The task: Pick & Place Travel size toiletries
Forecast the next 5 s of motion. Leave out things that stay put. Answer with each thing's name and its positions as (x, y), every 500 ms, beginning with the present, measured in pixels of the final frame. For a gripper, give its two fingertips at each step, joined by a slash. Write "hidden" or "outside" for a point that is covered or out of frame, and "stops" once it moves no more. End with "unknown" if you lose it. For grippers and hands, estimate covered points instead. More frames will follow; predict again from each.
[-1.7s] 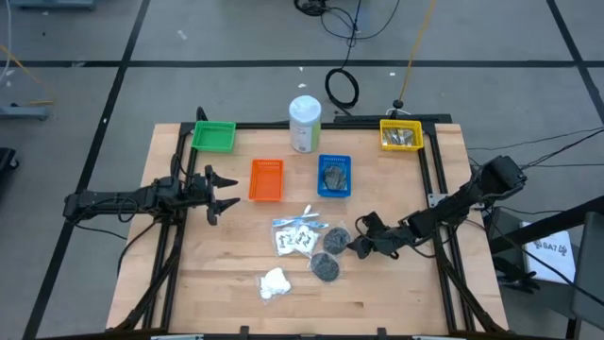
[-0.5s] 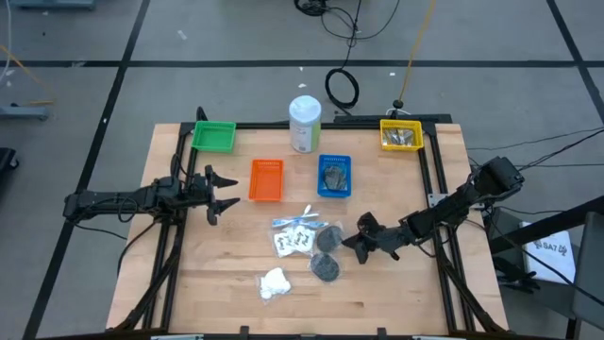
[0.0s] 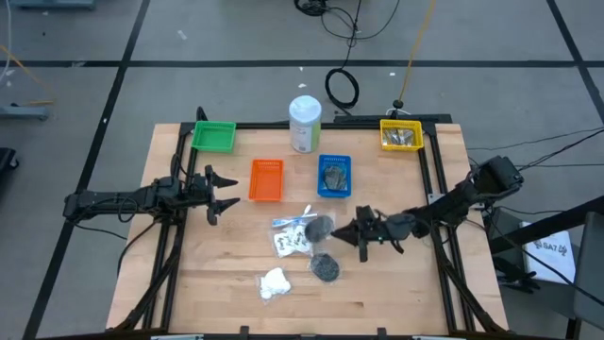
dark grey round packet: (319, 229) (326, 191) (332, 173) (334, 172) (335, 175) (334, 180) (334, 181) (334, 181) (334, 179) (333, 177) (332, 173)
robot's right gripper: (332, 233)/(332, 233) (330, 186)/(330, 186) (337, 178)/(337, 178) (340, 177)/(340, 177) (336, 183)/(338, 181) (332, 182)/(338, 174) (333, 189)/(339, 179) (324, 202)/(328, 194) (325, 195)/(327, 190) (332, 186)/(334, 183) (329, 167)/(330, 165)

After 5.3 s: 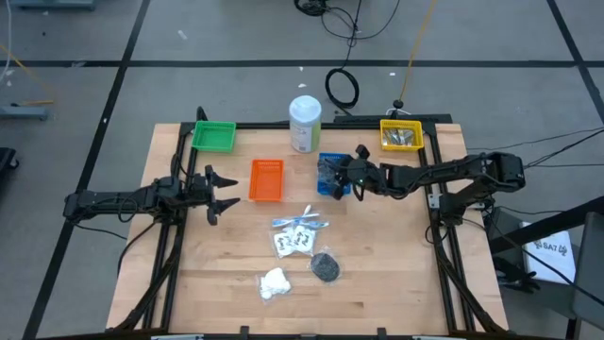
dark grey round packet: (325, 267) (325, 267) (325, 267) (325, 267) (325, 266) (325, 263) (326, 240) (333, 175) stops
robot's right gripper: (329, 163)/(330, 161) (323, 171)/(323, 171) (317, 247)/(315, 236) (340, 270)/(337, 253) (339, 280)/(334, 266) (336, 273)/(336, 273) (338, 251)/(338, 251) (343, 177)/(343, 177) (342, 177)/(342, 177) (337, 180)/(341, 171) (355, 182)/(359, 168)

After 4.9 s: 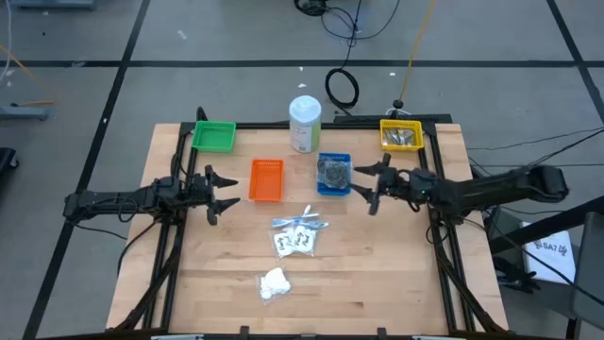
plain white packet: (274, 283) (274, 283) (274, 283) (274, 283) (274, 283) (274, 283) (274, 284) (271, 260) (261, 200) (236, 136) (222, 136)
robot's left gripper: (239, 183)/(241, 198) (239, 183)/(241, 198) (239, 183)/(241, 198) (238, 181)/(239, 195) (247, 198)/(244, 213) (269, 263)/(265, 281) (273, 272)/(272, 289) (268, 285)/(267, 288) (264, 215)/(265, 216) (231, 129)/(232, 129) (217, 121)/(219, 122)
robot's right gripper: (350, 178)/(354, 165) (378, 194)/(378, 181) (387, 197)/(387, 186) (380, 195)/(380, 185) stops

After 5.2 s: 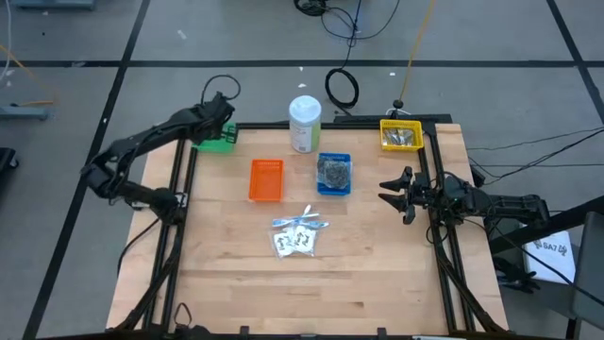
white printed packet: (303, 239) (303, 239) (303, 239) (303, 239) (303, 239) (303, 239) (303, 239) (303, 239) (302, 238) (301, 224) (272, 168)
robot's left gripper: (213, 129)/(214, 130) (210, 134)/(214, 135) (202, 130)/(214, 135) (217, 128)/(231, 135) (271, 167)/(274, 178) (291, 205)/(293, 219) (302, 222)/(302, 236) (299, 225)/(299, 239) (299, 229)/(299, 232) (302, 227)/(302, 227) (272, 167)/(272, 167)

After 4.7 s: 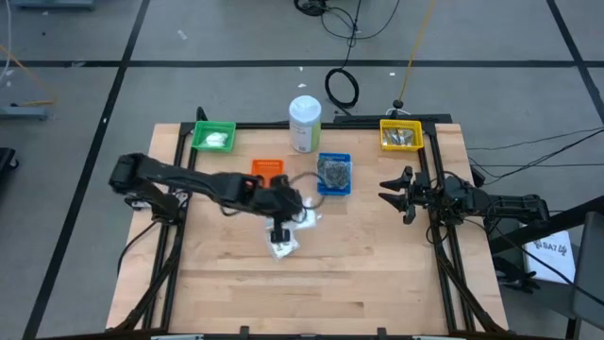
white printed packet: (300, 215) (253, 137) (234, 135) (216, 134) stops
robot's left gripper: (299, 211)/(299, 211) (249, 139)/(249, 139) (220, 115)/(220, 115) (211, 134)/(211, 134) (210, 134)/(215, 135) (222, 132)/(234, 137) (257, 181)/(262, 193) (285, 231)/(284, 248) (282, 219)/(284, 235) (281, 231)/(282, 246) (281, 232)/(281, 243)

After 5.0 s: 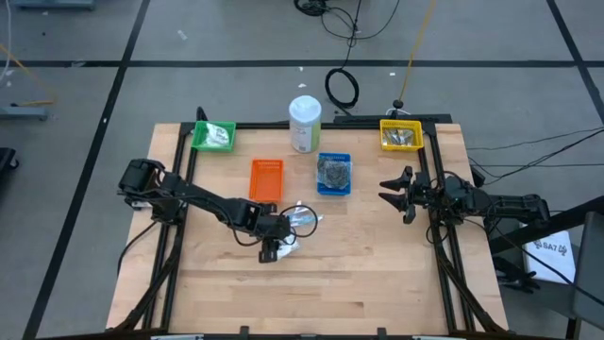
white printed packet: (282, 244) (275, 211) (268, 178) (242, 151) (212, 131) stops
robot's left gripper: (281, 232)/(281, 243) (283, 241)/(283, 241) (277, 201)/(277, 202) (223, 126)/(223, 126) (211, 124)/(211, 124) (214, 136)/(214, 136) (213, 138)/(216, 140) (213, 129)/(226, 132) (266, 171)/(268, 183) (296, 212)/(297, 227) (293, 205)/(296, 219)

